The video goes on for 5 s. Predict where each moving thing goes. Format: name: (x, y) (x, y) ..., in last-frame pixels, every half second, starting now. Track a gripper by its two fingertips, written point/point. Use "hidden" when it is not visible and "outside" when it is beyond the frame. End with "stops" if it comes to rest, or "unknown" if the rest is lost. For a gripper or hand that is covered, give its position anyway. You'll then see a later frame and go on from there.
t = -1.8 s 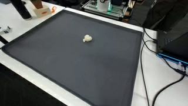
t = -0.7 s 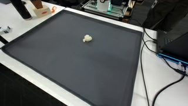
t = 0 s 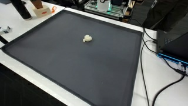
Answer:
gripper: (80, 11)/(83, 9) (79, 21)/(78, 22) (79, 28)/(76, 31) (80, 31)/(76, 35) (79, 33)/(76, 37) (78, 34)/(78, 39) (77, 35)/(82, 41) (81, 37)/(91, 42) (84, 37)/(97, 42) (84, 33)/(96, 38) (88, 31)/(98, 36)

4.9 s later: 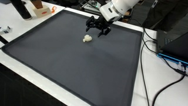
gripper: (87, 31)/(97, 36) (90, 31)/(100, 36) (91, 32)/(101, 37) (90, 31)/(100, 37) (88, 31)/(98, 38) (86, 30)/(96, 38) (85, 29)/(96, 37) (83, 26)/(94, 32) (80, 21)/(92, 27) (80, 22)/(92, 28) (83, 30)/(94, 35)

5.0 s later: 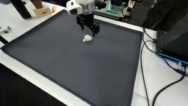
gripper: (83, 30)/(94, 35) (83, 33)/(93, 39) (85, 36)/(91, 39) (87, 38)/(89, 39) (87, 38)/(89, 39) (87, 37)/(90, 39) (84, 36)/(93, 40) (83, 35)/(93, 40) (82, 33)/(90, 39) (78, 30)/(80, 35) (79, 30)/(77, 33)

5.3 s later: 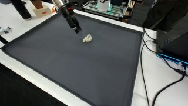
gripper: (81, 31)/(79, 33) (83, 31)/(80, 32) (84, 32)/(81, 33) (85, 32)/(81, 34) (85, 33)/(80, 36) (85, 32)/(80, 38) (84, 33)/(82, 41) (81, 34)/(82, 43) (81, 33)/(86, 44) (83, 33)/(91, 43) (83, 33)/(91, 44)

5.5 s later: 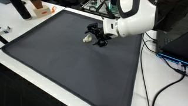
gripper: (86, 33)/(93, 44) (90, 33)/(96, 43) (90, 32)/(97, 41) (89, 31)/(97, 39) (88, 31)/(97, 38) (85, 31)/(95, 37) (83, 29)/(95, 34) (81, 26)/(95, 25) (81, 22)/(94, 17) (81, 21)/(94, 16) (83, 26)/(94, 21)

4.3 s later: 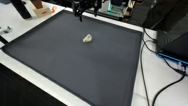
gripper: (81, 21)/(94, 16) (82, 24)/(94, 18) (84, 31)/(95, 25) (86, 37)/(95, 30) (85, 40)/(93, 33) (86, 41)/(91, 36) (88, 40)/(89, 38) (88, 40)/(89, 39) (87, 40)/(90, 37) (85, 42)/(92, 34) (84, 40)/(93, 34)

